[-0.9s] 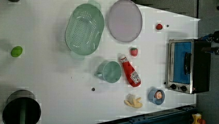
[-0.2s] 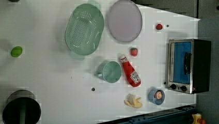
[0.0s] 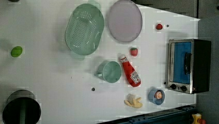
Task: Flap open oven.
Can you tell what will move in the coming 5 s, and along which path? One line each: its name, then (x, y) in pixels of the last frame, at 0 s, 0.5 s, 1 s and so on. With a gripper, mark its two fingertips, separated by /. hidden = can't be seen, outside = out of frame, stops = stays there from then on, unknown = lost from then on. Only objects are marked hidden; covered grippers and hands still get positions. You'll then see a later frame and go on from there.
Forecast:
blue oven door with black handle: (182, 63) (182, 63) (182, 63) (182, 63) (182, 63) (182, 63) (182, 63) (182, 63) (178, 63) (170, 63) (165, 62)
robot gripper: outside (215, 81)/(210, 86) outside (213, 73)/(212, 74) (202, 65)/(200, 66) (193, 63)/(192, 64) (188, 63)/(187, 64) (188, 63)/(186, 64) (180, 63)/(178, 63) (163, 63)/(160, 63) (154, 64)/(149, 63)

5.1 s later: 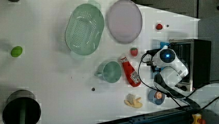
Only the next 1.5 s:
robot gripper: (152, 64)/(147, 63) (162, 56)/(156, 54) (193, 56)/(187, 53) outside

